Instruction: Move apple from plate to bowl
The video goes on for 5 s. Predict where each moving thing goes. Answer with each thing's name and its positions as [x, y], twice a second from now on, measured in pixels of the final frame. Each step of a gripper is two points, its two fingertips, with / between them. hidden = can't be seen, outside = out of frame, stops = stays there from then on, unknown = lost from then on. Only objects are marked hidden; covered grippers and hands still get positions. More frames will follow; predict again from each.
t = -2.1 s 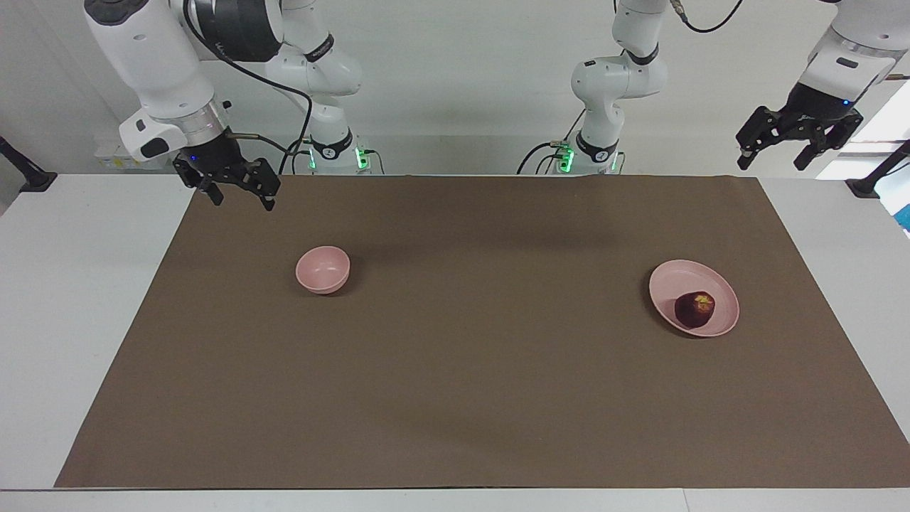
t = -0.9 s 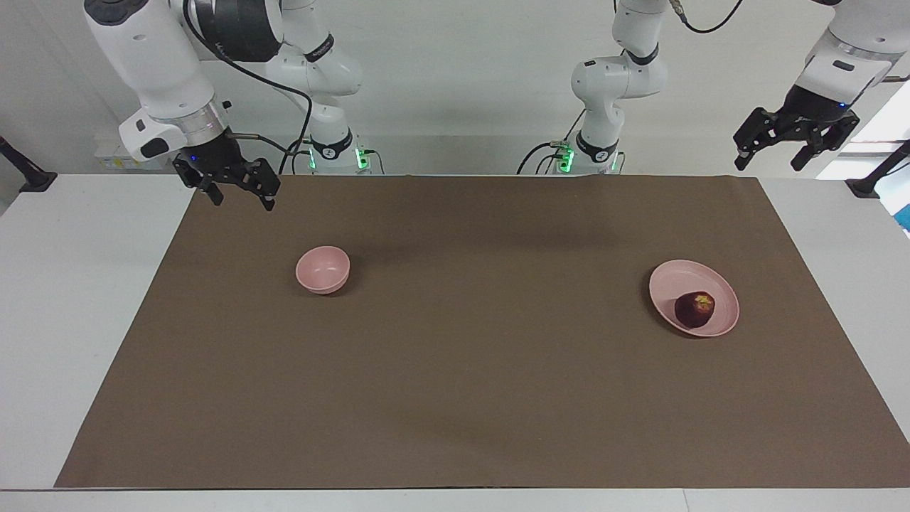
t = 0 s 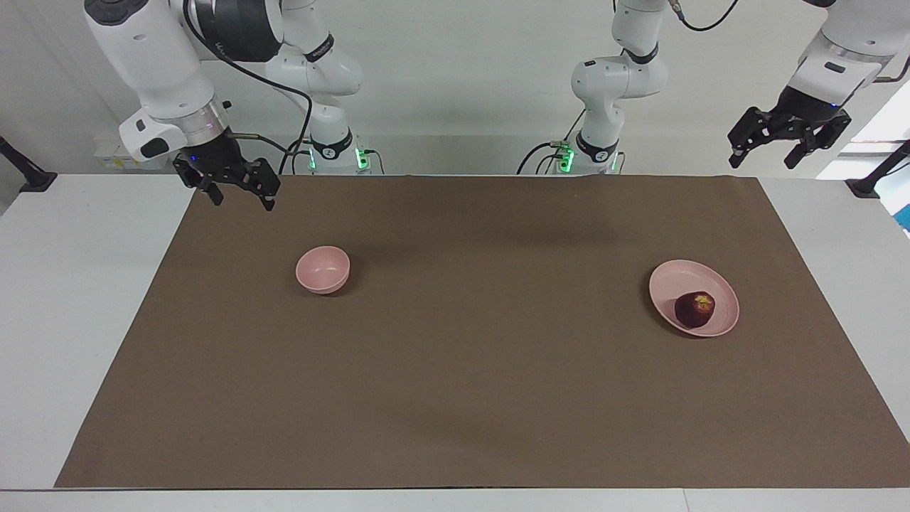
dark red apple: [694, 309] [694, 309] [694, 309] [694, 309] [694, 309] [694, 309] [694, 309] [694, 308] [697, 298] [621, 286] [537, 268]
robot's left gripper: [737, 164]/[789, 163] [736, 164]/[787, 164] [735, 182]/[786, 182] [723, 230]/[772, 230] [707, 280]/[751, 280] [695, 308]/[734, 306] [682, 310]/[716, 309] [687, 310]/[713, 310] [690, 298]/[718, 299] [612, 284]/[634, 288] [533, 264]/[553, 271]

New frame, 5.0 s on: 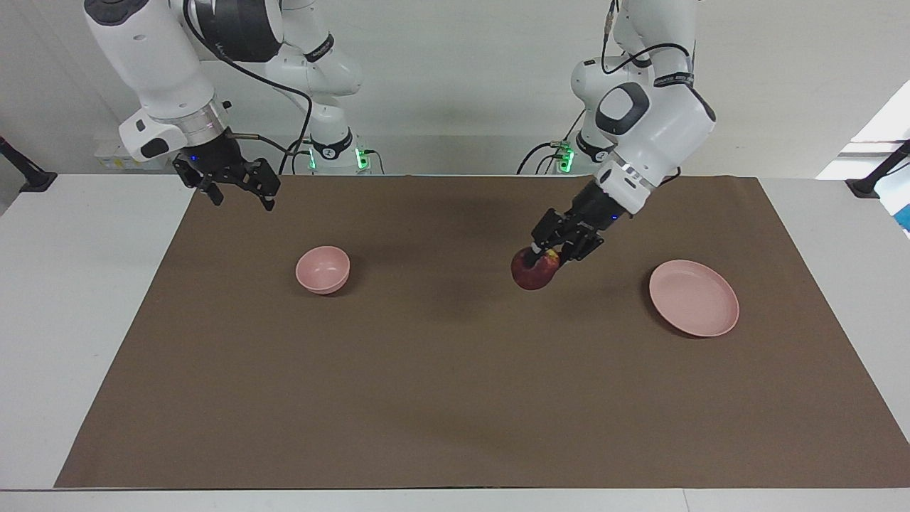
dark red apple: [533, 267] [486, 250] [467, 240] [462, 238] [462, 238] [464, 238] [464, 239] [465, 239] [464, 241] [415, 253] [357, 259]
robot's left gripper: [529, 263]/[549, 270] [487, 248]/[508, 256] [459, 233]/[480, 242] [456, 232]/[478, 241] [454, 231]/[475, 240] [457, 233]/[478, 242] [455, 232]/[477, 241] [457, 233]/[478, 242] [460, 230]/[494, 244] [525, 256]/[563, 263] [596, 275]/[639, 277]
robot's right gripper: [221, 201]/[269, 206] [234, 195]/[280, 199] [320, 202]/[353, 213] [393, 224]/[415, 246] [432, 229]/[447, 257] [447, 227]/[462, 256] [447, 228]/[462, 257] [450, 232]/[463, 254] [450, 234]/[461, 254] [400, 249]/[418, 264] [334, 261]/[361, 269]

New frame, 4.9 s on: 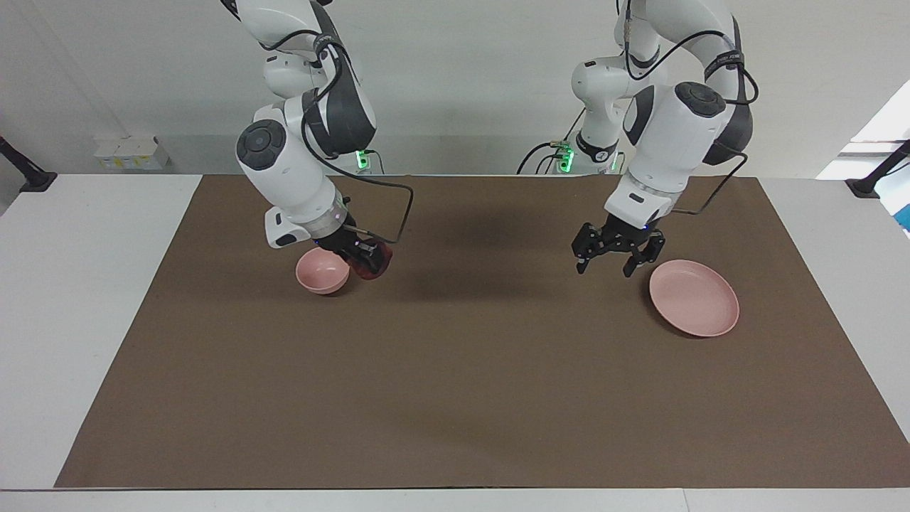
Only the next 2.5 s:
dark red apple: [371, 259] [315, 259] [320, 268] stops
robot's left gripper: [582, 272]/[625, 274] [623, 268]/[669, 269] [687, 217]/[737, 217] [709, 157]/[763, 159] [704, 159]/[755, 160] [700, 156]/[752, 158]
robot's right gripper: [351, 259]/[376, 269] [296, 261]/[324, 265] [304, 268]/[330, 271] [287, 262]/[328, 266] [240, 234]/[287, 238] [217, 181]/[267, 185]

